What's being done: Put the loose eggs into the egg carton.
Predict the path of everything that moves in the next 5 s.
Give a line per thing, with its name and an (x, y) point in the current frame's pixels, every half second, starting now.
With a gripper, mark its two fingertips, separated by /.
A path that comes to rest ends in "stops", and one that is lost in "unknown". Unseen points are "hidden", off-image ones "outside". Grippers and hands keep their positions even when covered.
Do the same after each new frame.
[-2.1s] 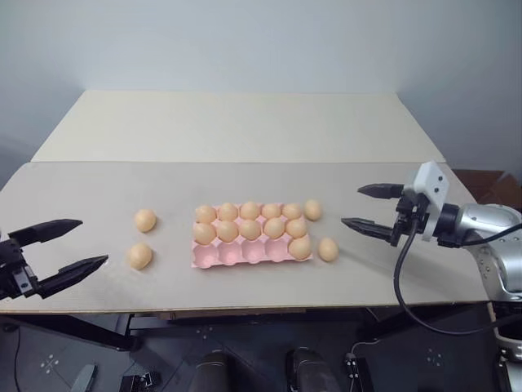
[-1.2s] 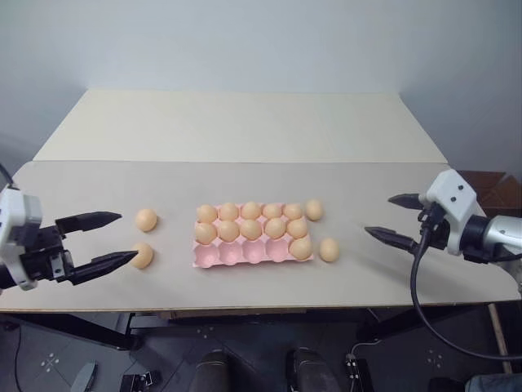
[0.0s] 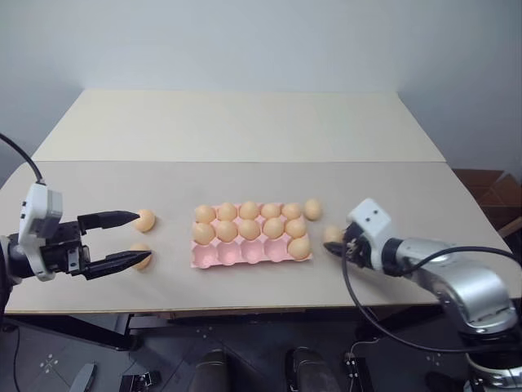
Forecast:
light brown egg: (333, 238) (280, 233) (271, 248) (271, 248) (271, 248) (271, 248) (271, 248) (271, 248) (271, 248) hidden (271, 248)
light brown egg: (313, 210) hidden (308, 209) (308, 209) (308, 209) (308, 209) (311, 206) (314, 203) (265, 227) (246, 247) (246, 250)
left gripper: (140, 216)/(152, 252) (150, 210)/(156, 249) (152, 213)/(159, 251) (150, 214)/(157, 252) (147, 214)/(155, 253) (144, 215)/(153, 253) (143, 216)/(153, 254) (143, 217)/(153, 256) (141, 217)/(151, 255) (141, 216)/(151, 254) (130, 220)/(142, 257)
right gripper: (339, 231)/(323, 244) (286, 224)/(272, 243) (281, 233)/(261, 260) (299, 220)/(279, 245) (319, 205)/(299, 229) (329, 191)/(309, 213) (322, 192)/(304, 210) (316, 194)/(299, 207) (266, 214)/(250, 234) (249, 234)/(228, 251) (323, 200)/(306, 236)

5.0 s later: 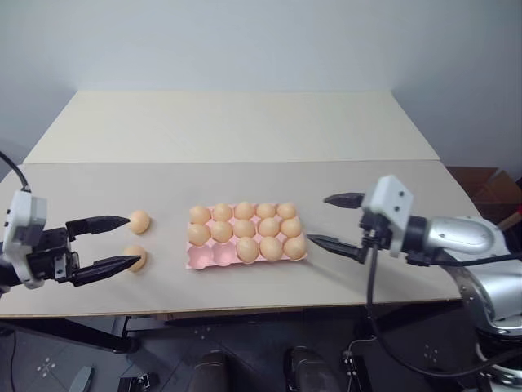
light brown egg: (133, 259) (134, 258) (138, 256) (137, 257) (148, 249) (177, 237) (202, 245) (223, 251) (228, 250) stops
light brown egg: (137, 222) (138, 222) (143, 220) (143, 220) (144, 220) (144, 220) (140, 222) (138, 222) (144, 220) (143, 220) (153, 225)
left gripper: (130, 220)/(142, 257) (111, 234)/(129, 264) (101, 253)/(130, 268) (125, 246)/(152, 256) (148, 239)/(168, 252) (165, 220)/(183, 241) (149, 214)/(167, 240) (126, 218)/(146, 247) (98, 231)/(128, 249) (118, 211)/(150, 217) (152, 217)/(175, 223)
right gripper: (323, 200)/(306, 236) (355, 218)/(342, 254) (353, 207)/(339, 244) (350, 206)/(336, 244) (350, 202)/(333, 240) (350, 199)/(331, 237) stops

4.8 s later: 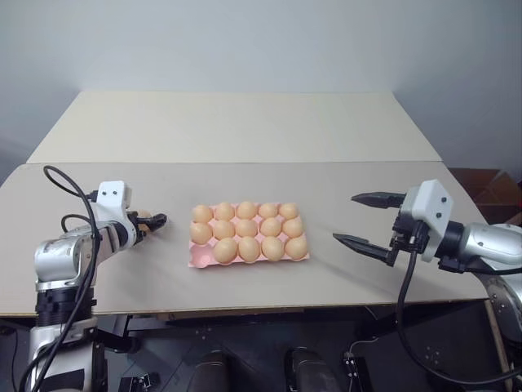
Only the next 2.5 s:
light brown egg: (142, 221) (169, 232) (195, 245) (202, 254) stops
left gripper: (137, 213)/(166, 216) (174, 222)/(190, 233) (209, 234)/(213, 252) (201, 217)/(210, 252) (135, 233)/(151, 266) (95, 236)/(116, 270)
right gripper: (351, 198)/(332, 234) (354, 198)/(334, 234) (356, 200)/(335, 234) (356, 198)/(335, 234) (357, 204)/(339, 239) (356, 207)/(341, 242)

